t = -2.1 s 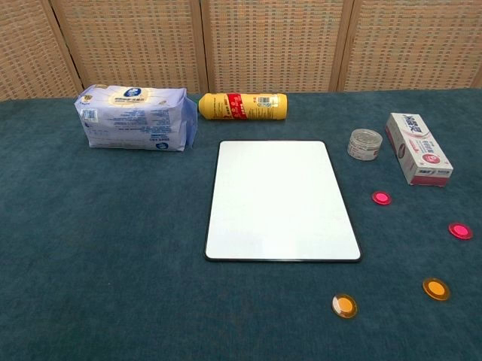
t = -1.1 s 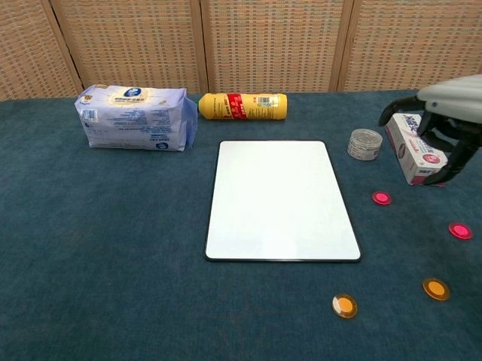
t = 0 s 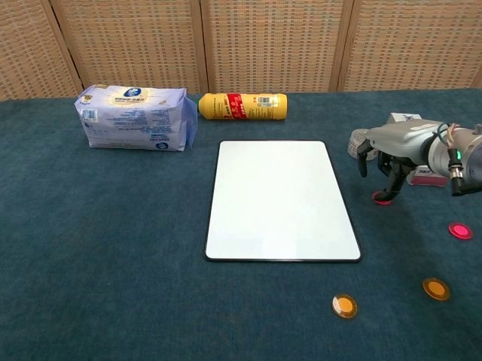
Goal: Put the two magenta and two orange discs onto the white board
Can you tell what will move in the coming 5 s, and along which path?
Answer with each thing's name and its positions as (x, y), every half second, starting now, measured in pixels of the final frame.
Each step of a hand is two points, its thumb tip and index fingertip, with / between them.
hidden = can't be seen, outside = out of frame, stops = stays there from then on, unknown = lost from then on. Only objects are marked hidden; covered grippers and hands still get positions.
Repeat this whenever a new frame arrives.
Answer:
magenta disc: (382, 198) (382, 198) (382, 198) (384, 200) (330, 175) (303, 194) (300, 199) stops
grey robot hand: (375, 198)/(364, 175) (384, 202)/(372, 184) (385, 209)/(374, 191) (387, 210)/(379, 193) (332, 185)/(327, 168) (331, 189)/(313, 149) (402, 211)/(385, 180) (444, 239)/(426, 209) (458, 245)/(439, 217) (463, 246)/(449, 221) (462, 244)/(454, 223)

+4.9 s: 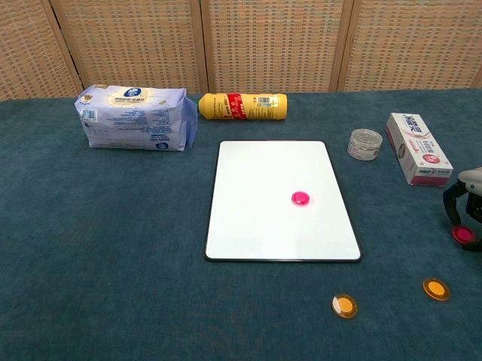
magenta disc: (463, 235) (420, 220) (334, 199) (308, 212) (306, 216) stops
orange disc: (436, 289) (436, 289) (436, 289) (436, 289) (436, 289) (436, 289) (436, 289) (436, 289) (436, 289) (438, 293) (427, 281)
grey robot hand: (465, 247)/(457, 225) (422, 232)/(415, 211) (334, 211)/(330, 190) (312, 215)/(298, 185) (354, 225)/(330, 191) (420, 262)/(394, 230) (448, 289)/(423, 258) (447, 299)/(423, 269) (450, 305)/(426, 276) (447, 306)/(430, 281) (435, 294)/(420, 270)

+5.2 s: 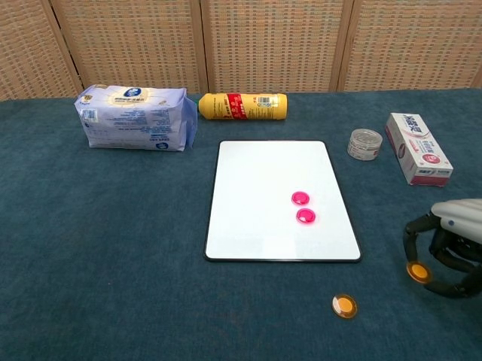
orange disc: (419, 272) (324, 208) (251, 184) (241, 190) (241, 197) stops
grey robot hand: (427, 285)/(413, 261) (331, 220)/(320, 199) (256, 194)/(250, 177) (249, 190)/(240, 168) (298, 216)/(276, 185) (338, 265)/(310, 233) (352, 308)/(323, 276) (355, 318)/(328, 288) (358, 321)/(331, 292) (358, 325)/(336, 296) (349, 315)/(333, 290)

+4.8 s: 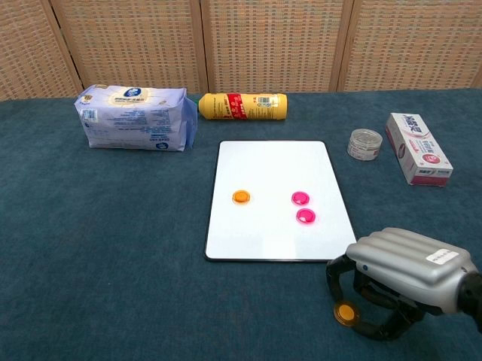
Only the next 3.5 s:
orange disc: (346, 313) (329, 286) (277, 232) (241, 213) (236, 211) (235, 215) stops
grey robot hand: (355, 326)/(339, 301) (338, 299)/(323, 275) (283, 244)/(274, 223) (245, 223)/(240, 205) (241, 221)/(237, 203) (240, 223)/(235, 203) (259, 193)/(251, 172) (288, 150)/(279, 127)

